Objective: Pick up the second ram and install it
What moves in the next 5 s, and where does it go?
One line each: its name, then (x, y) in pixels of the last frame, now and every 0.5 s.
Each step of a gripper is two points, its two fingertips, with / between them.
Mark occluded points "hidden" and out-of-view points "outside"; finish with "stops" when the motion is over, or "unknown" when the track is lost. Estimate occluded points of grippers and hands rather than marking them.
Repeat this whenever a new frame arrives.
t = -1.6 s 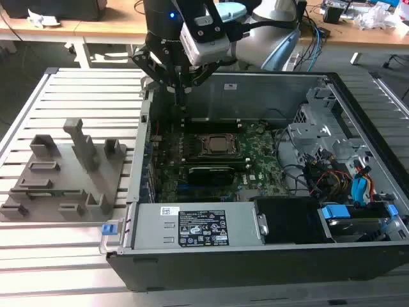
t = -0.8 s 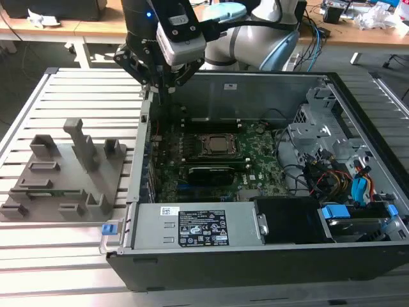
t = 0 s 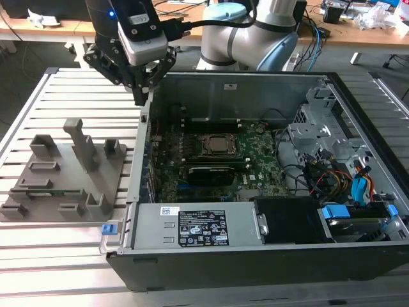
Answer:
gripper: (140, 113)/(140, 113) (127, 113)/(127, 113) (116, 113)/(115, 113) (100, 114)/(100, 114) (89, 114)/(89, 114) (77, 114)/(77, 114) (67, 114)/(66, 114) (57, 115)/(57, 114) (50, 115)/(50, 115) (37, 115)/(37, 115) (27, 119)/(26, 119)

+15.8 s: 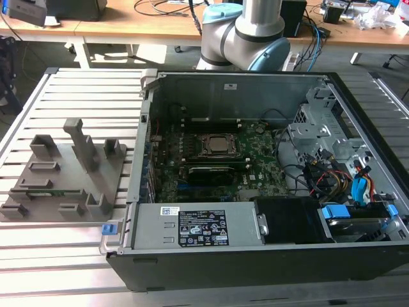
gripper: (18, 125)/(17, 125) (17, 125)/(17, 126) (18, 124)/(18, 124) (17, 126)/(17, 126) (16, 129)/(15, 129) (16, 128)/(16, 129) (18, 123)/(12, 134) (19, 123)/(13, 135) (21, 126)/(15, 138) (23, 129)/(16, 140) (24, 130)/(18, 142)

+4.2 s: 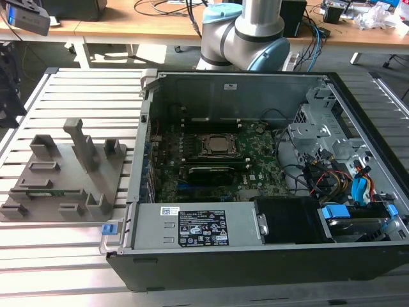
gripper: (22, 127)/(16, 139) (23, 129)/(17, 141) (24, 131)/(18, 143) (26, 133)/(20, 145) (28, 136)/(22, 148) (31, 141)/(25, 152) (33, 145)/(28, 156) (35, 148)/(30, 159) (37, 150)/(32, 162) (38, 153)/(33, 164) (40, 155)/(35, 167)

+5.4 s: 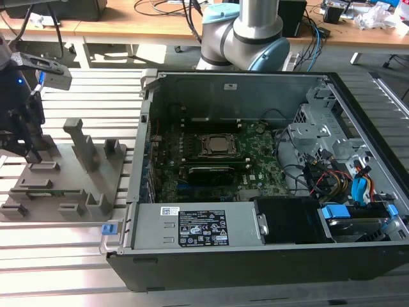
gripper: (42, 158)/(37, 170) (42, 166)/(37, 177) (41, 171)/(37, 183) (43, 176)/(38, 188) (43, 181)/(38, 193) (43, 186)/(38, 198) (43, 192)/(38, 205) (44, 195)/(39, 207) (47, 190)/(43, 203) (52, 189)/(48, 200) (53, 193)/(49, 205)

